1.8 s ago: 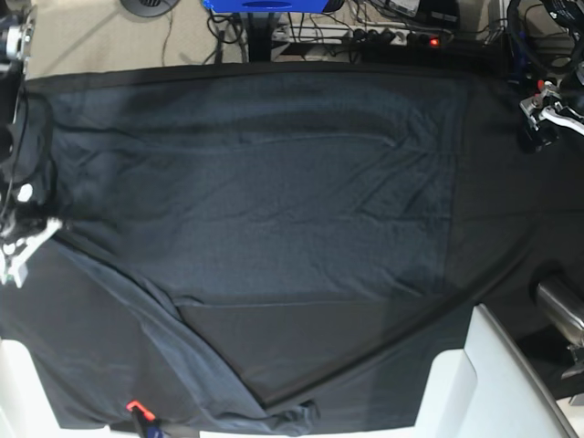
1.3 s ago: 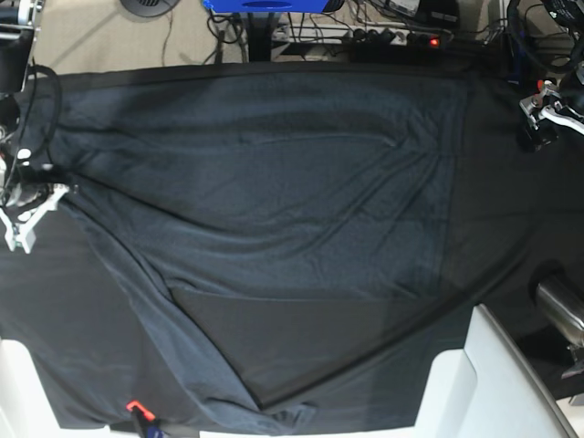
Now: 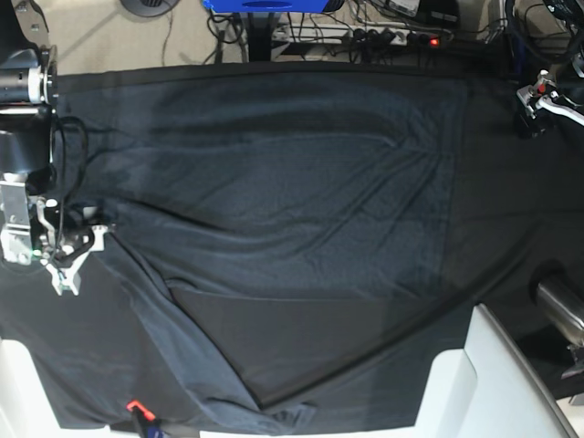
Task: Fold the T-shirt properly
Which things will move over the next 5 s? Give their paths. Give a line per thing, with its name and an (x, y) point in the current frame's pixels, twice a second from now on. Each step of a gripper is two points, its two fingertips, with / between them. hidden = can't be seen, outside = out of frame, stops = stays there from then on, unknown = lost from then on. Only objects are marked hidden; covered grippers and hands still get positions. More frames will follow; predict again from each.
robot's left gripper: (558, 118)/(524, 135) (558, 118)/(525, 135) (558, 119)/(525, 136) (558, 118)/(525, 136) (558, 119)/(524, 136) (558, 119)/(524, 136) (515, 180)/(475, 189) (466, 206)/(427, 213) (452, 208)/(442, 211) (448, 197)/(447, 197) (463, 172)/(463, 172)
robot's right gripper: (98, 234)/(72, 234) (86, 234)/(84, 234) (87, 239)/(87, 239) (82, 253)/(81, 253) (90, 249)/(74, 249) (82, 249)/(81, 249) (81, 267)/(80, 267) (81, 263)/(80, 263) (81, 260)/(80, 260) (82, 255)/(81, 255) (83, 251)/(82, 251)

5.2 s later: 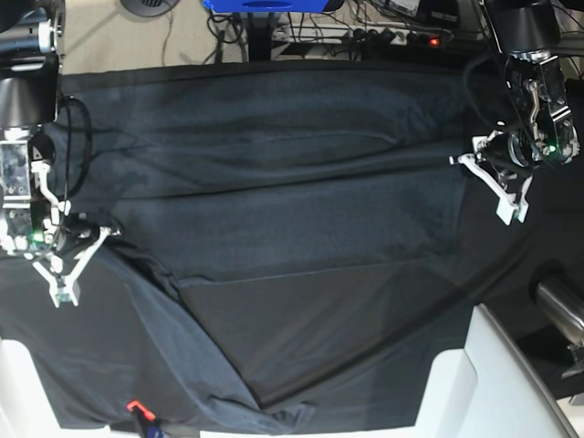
dark navy long-sleeved T-shirt: (244, 187) (244, 187) (244, 187) (244, 187) (244, 187) (245, 189) (248, 194) (246, 189) (240, 178) (235, 168) (233, 162)
robot's left gripper: (468, 174)/(467, 174) (498, 176)/(476, 181) (489, 226)/(469, 236) (470, 244)/(450, 254) (453, 251)/(442, 256) (454, 285)/(453, 285) (458, 300)/(457, 301) (457, 283)/(457, 283) (469, 232)/(468, 232) (472, 194)/(471, 194) (470, 173)/(469, 173)
robot's right gripper: (83, 250)/(82, 250) (83, 250)/(82, 250) (82, 250)/(81, 250) (83, 250)/(82, 250) (83, 250)/(82, 250) (84, 269)/(83, 269) (81, 289)/(80, 289) (76, 271)/(75, 271) (60, 238)/(59, 238) (60, 215)/(59, 215) (57, 192)/(57, 192)

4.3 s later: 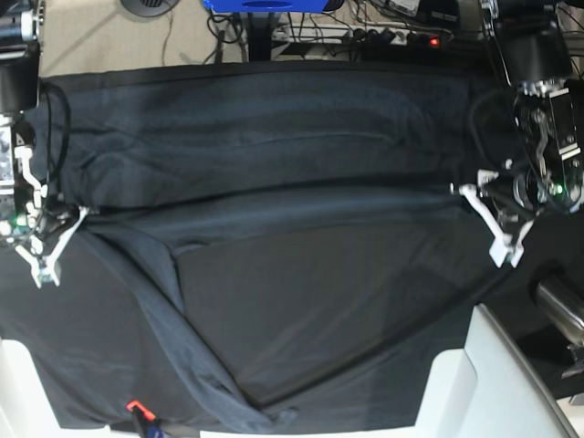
robot's left gripper: (467, 209)/(466, 208) (475, 177)/(474, 177) (467, 170)/(466, 170) (467, 171)/(466, 171) (529, 174)/(487, 178) (581, 118)/(541, 118) outside/(545, 117) outside/(545, 121) outside/(545, 121) (577, 114)/(539, 115) (575, 111)/(537, 113)
robot's right gripper: (60, 229)/(59, 229) (53, 199)/(52, 199) (63, 184)/(62, 184) (77, 185)/(42, 187) (65, 238)/(10, 232) (124, 279)/(73, 287) (151, 269)/(102, 278) (155, 273)/(116, 281) (146, 269)/(112, 270) (137, 280)/(136, 280) (159, 240)/(158, 240)

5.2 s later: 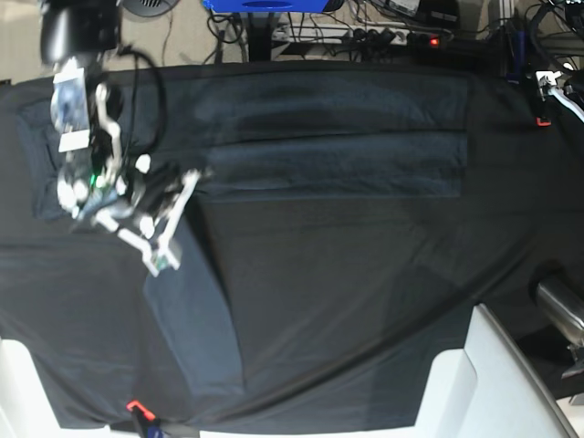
dark navy long-sleeved T-shirt: (235, 162) (235, 158) (235, 157) (235, 157) (235, 157) (235, 157) (235, 157) (235, 157) (236, 156) (239, 151) (239, 143)
robot's left gripper: (575, 111)/(537, 113) (575, 111)/(537, 113) (557, 123)/(517, 120) (552, 112)/(512, 108) (550, 97)/(511, 92) stops
robot's right gripper: (180, 216)/(179, 216) (192, 151)/(192, 151) (207, 129)/(187, 136) (203, 227)/(159, 242) (238, 280)/(198, 289) (272, 283)/(232, 289) (242, 282)/(201, 286) (235, 276)/(206, 279) (216, 272)/(215, 272) (242, 258)/(241, 258) (321, 170)/(320, 170)

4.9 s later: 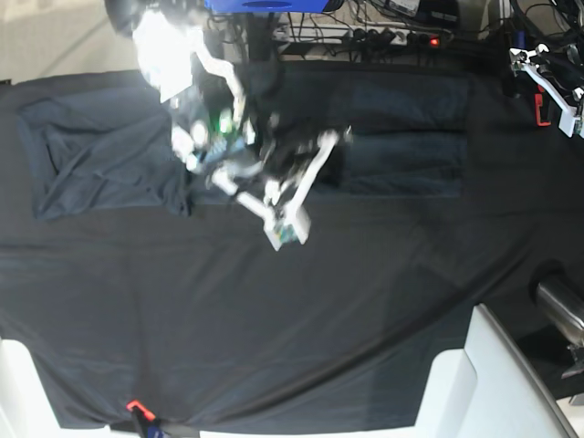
dark navy long-sleeved T-shirt: (239, 143) (239, 143) (239, 143) (239, 143) (239, 143) (239, 143) (239, 143) (239, 143) (239, 144) (276, 148) (261, 149)
robot's left gripper: (549, 99)/(510, 94) (550, 99)/(510, 94) (550, 99)/(510, 94) (550, 98)/(510, 94) (549, 100)/(509, 95) (512, 118)/(474, 118) (480, 128)/(444, 129) (456, 136)/(420, 133) (433, 137)/(428, 137) (474, 140)/(472, 140) (444, 147)/(441, 146)
robot's right gripper: (308, 188)/(307, 189) (348, 154)/(346, 155) (365, 150)/(364, 151) (364, 150)/(363, 151) (382, 166)/(322, 211) (248, 168)/(183, 180) (241, 155)/(178, 167) (242, 155)/(178, 167) (242, 155)/(178, 167) (240, 146)/(177, 158) (240, 148)/(177, 160)

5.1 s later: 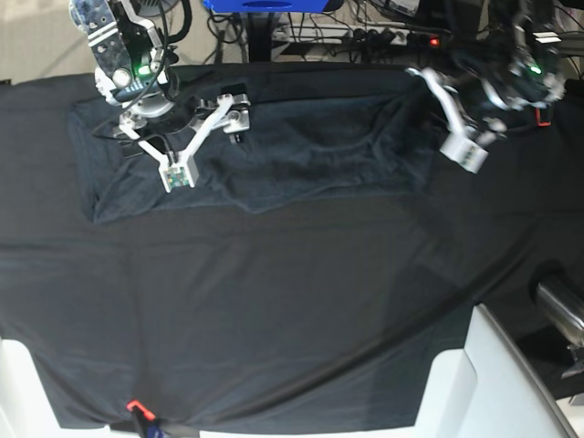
dark navy long-sleeved T-shirt: (255, 150) (237, 149) (235, 147) (234, 146) stops
robot's left gripper: (418, 132)/(415, 130) (346, 140)/(344, 138) (320, 153)/(317, 151) (312, 154)/(309, 153) (299, 155)/(281, 145) (255, 151)/(223, 116) (376, 190)/(346, 168) (551, 140)/(551, 140) (580, 125)/(580, 125) (579, 125)/(579, 125) (565, 126)/(564, 126)
robot's right gripper: (238, 146)/(176, 158) (239, 147)/(176, 159) (239, 146)/(176, 159) (239, 147)/(176, 159) (239, 147)/(176, 159) (228, 155)/(165, 166) (266, 148)/(203, 166) (337, 114)/(283, 135) (317, 115)/(260, 127) (281, 116)/(278, 116) (253, 109)/(250, 109)

